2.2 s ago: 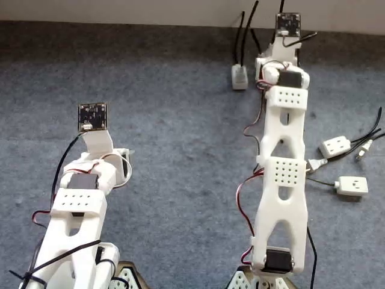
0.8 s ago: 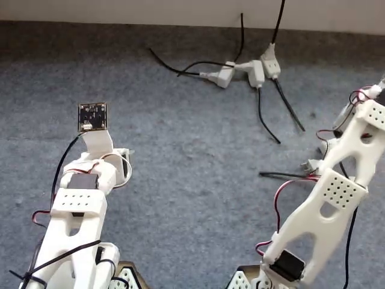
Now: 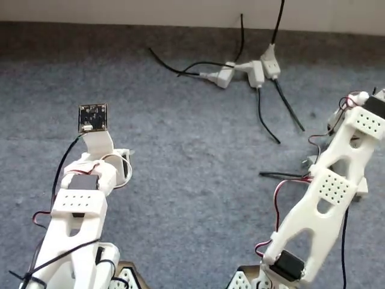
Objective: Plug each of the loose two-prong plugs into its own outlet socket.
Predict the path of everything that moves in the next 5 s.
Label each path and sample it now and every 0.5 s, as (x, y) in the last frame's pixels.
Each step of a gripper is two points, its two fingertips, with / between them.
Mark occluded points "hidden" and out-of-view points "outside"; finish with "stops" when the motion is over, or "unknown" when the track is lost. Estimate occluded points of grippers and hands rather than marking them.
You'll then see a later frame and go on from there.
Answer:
white outlet socket with black cord: hidden (334, 125) hidden hidden hidden hidden hidden hidden (178, 161) (178, 161) hidden
left gripper: (107, 156)/(134, 153) (107, 156)/(134, 153) (104, 155)/(130, 151) (100, 155)/(126, 150) (97, 154)/(123, 149) (97, 154)/(123, 149) (97, 154)/(123, 149) (97, 154)/(123, 149) (102, 154)/(128, 150) (156, 147)/(185, 149) (246, 146)/(268, 156)
right gripper: (329, 138)/(348, 148) (324, 120)/(343, 127) (271, 137)/(290, 139) (218, 155)/(236, 152) (176, 168)/(193, 160) (175, 163)/(192, 155) (188, 159)/(209, 151) (201, 155)/(225, 148) (236, 155)/(262, 151) (322, 183)/(346, 192) (347, 227)/(361, 245)

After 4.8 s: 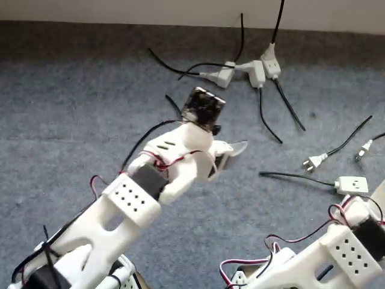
small white two-prong plug with black cord: (365, 149) (365, 149) (365, 149) (365, 149) (365, 149) (365, 149) (365, 149) hidden hidden (357, 144) (360, 145)
white two-prong plug with black cord: (317, 161) (317, 161) (317, 161) (317, 161) (314, 157) (308, 148) stops
white outlet socket with black cord: (351, 185) (351, 185) (351, 185) (351, 181) (336, 167) (310, 154) (301, 159) (293, 160) stops
left gripper: (218, 136)/(247, 143) (288, 161)/(301, 177) (310, 170)/(322, 187) (307, 169)/(314, 179) (299, 166)/(302, 172) (285, 161)/(289, 167) (276, 163)/(280, 169) (267, 164)/(271, 170) (264, 163)/(270, 171) stops
right gripper: (345, 211)/(362, 228) (349, 251)/(359, 271) (357, 256)/(363, 277) (369, 244)/(376, 264) (377, 234)/(384, 253) (374, 225)/(384, 243) (366, 196)/(380, 214) (358, 149)/(375, 164) (353, 140)/(370, 153) (360, 139)/(373, 150) (354, 140)/(369, 151)

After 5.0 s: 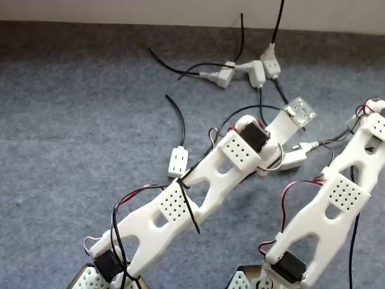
small white two-prong plug with black cord: (360, 145) hidden (347, 129) hidden hidden (117, 163) (118, 166) (119, 167) (119, 167) (119, 167) (120, 164)
left gripper: (263, 163)/(270, 172) (263, 163)/(270, 172) (236, 110)/(253, 123) (121, 106)/(143, 108) (25, 108)/(48, 101) (4, 134)/(15, 123) (59, 140)/(77, 135) (95, 151)/(118, 149) (105, 169)/(129, 166) (110, 174)/(132, 172) (115, 171)/(126, 169)
right gripper: (354, 140)/(369, 151) (361, 148)/(368, 152) (343, 128)/(351, 131) (240, 122)/(248, 122) (151, 124)/(159, 121) (119, 158)/(127, 154) (154, 118)/(170, 114) (199, 85)/(220, 82) (239, 68)/(261, 68) (247, 65)/(269, 65) (248, 65)/(270, 65)

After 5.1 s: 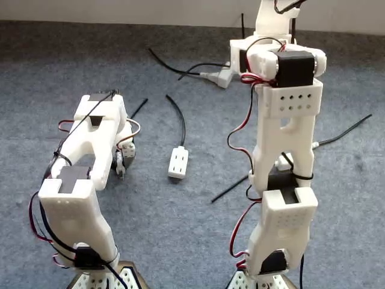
small white two-prong plug with black cord: (120, 163) (162, 98) (170, 60) (161, 68) (152, 75) (135, 69) (145, 69) (149, 79) (159, 92) (166, 98) (173, 100)
left gripper: (116, 170)/(124, 169) (158, 102)/(167, 103) (166, 63)/(174, 64) (158, 69)/(168, 68) (150, 75)/(161, 71) (135, 68)/(146, 61) (145, 70)/(158, 61) (148, 78)/(163, 69) (158, 92)/(172, 85) (165, 99)/(178, 92) (170, 101)/(181, 94)
right gripper: (248, 64)/(270, 64) (253, 60)/(276, 61) (274, 53)/(297, 57) (247, 64)/(270, 66) (220, 75)/(242, 75) (203, 83)/(225, 80) (206, 92)/(230, 87) (200, 120)/(225, 112) (198, 125)/(223, 117) (203, 118)/(228, 111) (212, 100)/(237, 95)

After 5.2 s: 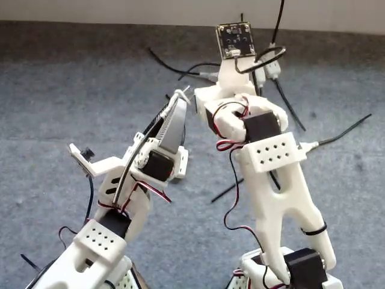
small white two-prong plug with black cord: (176, 100) (177, 102) (169, 99) (161, 97) (153, 98) (155, 120) (184, 151) (185, 155) stops
left gripper: (173, 102)/(182, 94) (174, 103)/(185, 95) (166, 100)/(176, 91) (158, 96)/(168, 87) (151, 98)/(159, 89) (152, 123)/(156, 116) (182, 154)/(183, 146) (182, 158)/(183, 150) stops
right gripper: (215, 92)/(241, 87) (219, 88)/(244, 83) (243, 99)/(268, 98) (268, 110)/(292, 112) (285, 128)/(308, 132) (275, 166)/(294, 169) (269, 177)/(288, 180) stops

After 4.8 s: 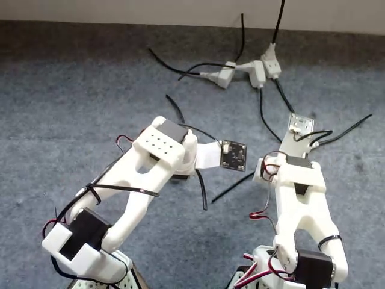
white outlet socket with black cord: (178, 161) (177, 161) (176, 160) (173, 157) (177, 151) (181, 149) (178, 159) (172, 169) (156, 171) (149, 175) (150, 178)
small white two-prong plug with black cord: (184, 157) (181, 156) (179, 155) (181, 154) (186, 151) (187, 157) (185, 163) (181, 174) (162, 174) (154, 180) (155, 182)
left gripper: (181, 160)/(182, 152) (179, 159)/(179, 151) (177, 158)/(177, 150) (178, 157)/(178, 149) (184, 154)/(183, 146) (185, 160)/(184, 152) (183, 166)/(182, 158) (179, 177)/(178, 169) (161, 177)/(159, 170) (152, 183)/(150, 176) (154, 185)/(152, 177)
right gripper: (269, 177)/(288, 180) (269, 177)/(288, 180) (269, 177)/(288, 180) (269, 177)/(287, 180) (268, 180)/(286, 183) (269, 180)/(287, 183) (277, 178)/(295, 183) stops

